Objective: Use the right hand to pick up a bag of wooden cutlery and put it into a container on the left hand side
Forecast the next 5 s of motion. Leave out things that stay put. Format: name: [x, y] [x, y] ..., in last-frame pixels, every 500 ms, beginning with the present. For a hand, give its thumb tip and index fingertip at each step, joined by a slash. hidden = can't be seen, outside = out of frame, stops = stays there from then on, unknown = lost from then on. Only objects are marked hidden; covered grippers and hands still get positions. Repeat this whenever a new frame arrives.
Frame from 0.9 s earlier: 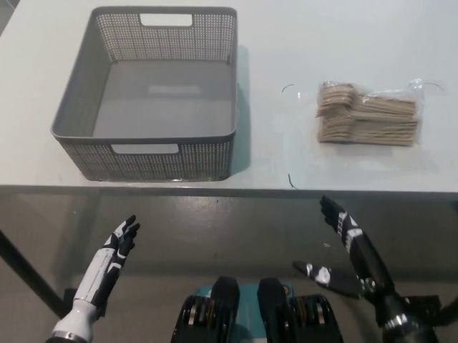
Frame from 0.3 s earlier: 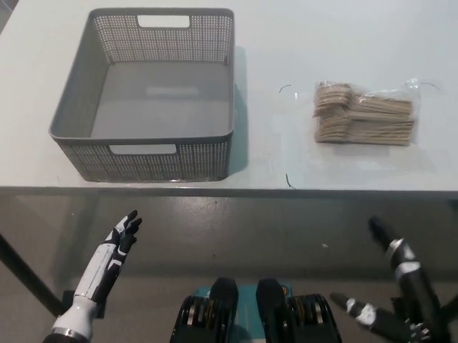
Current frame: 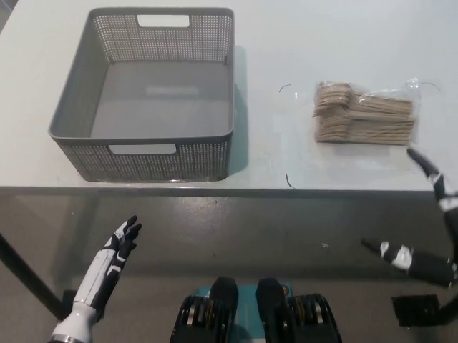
clear bag of wooden cutlery: [369, 113] [369, 113] [369, 113] [369, 113] [369, 113] [369, 113] [366, 119] [369, 125] [369, 125] [360, 114] [357, 77]
left hand: [114, 234]/[135, 217] [113, 249]/[134, 231] [114, 251]/[135, 232] [114, 251]/[135, 232] [115, 251]/[137, 232] [116, 250]/[137, 231] [116, 244]/[138, 226] [117, 233]/[139, 215] [117, 226]/[140, 209] stops
right hand: [363, 242]/[409, 150] [381, 121]/[411, 26] [369, 61]/[386, 0] [368, 68]/[379, 28] [365, 84]/[371, 51] [356, 110]/[358, 74] [353, 133]/[353, 94] [362, 145]/[363, 104] [371, 146]/[370, 107] [358, 130]/[368, 95] [350, 87]/[372, 70]

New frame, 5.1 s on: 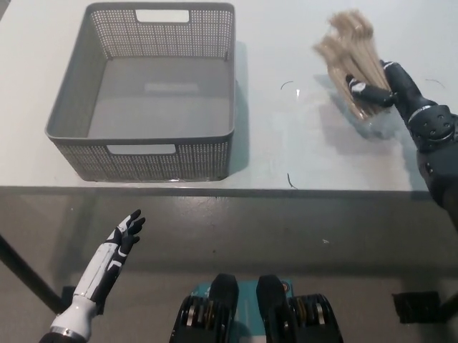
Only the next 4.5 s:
clear bag of wooden cutlery: [356, 68] [347, 9] [254, 3] [186, 21] [174, 81] [169, 106] stops
left hand: [117, 228]/[140, 211] [117, 228]/[139, 210] [119, 223]/[141, 206] [123, 215]/[146, 198] [126, 210]/[149, 194] [128, 207]/[151, 191] [129, 208]/[153, 192] [130, 213]/[153, 197] [126, 228]/[150, 211] [120, 239]/[145, 221]
right hand: [348, 78]/[373, 64] [337, 6]/[365, 3] [239, 0]/[270, 0] [174, 4]/[200, 0] [160, 21]/[189, 0] [179, 11]/[210, 0] [221, 6]/[256, 0] [273, 105]/[299, 50] [321, 232]/[352, 169] [336, 257]/[367, 202]

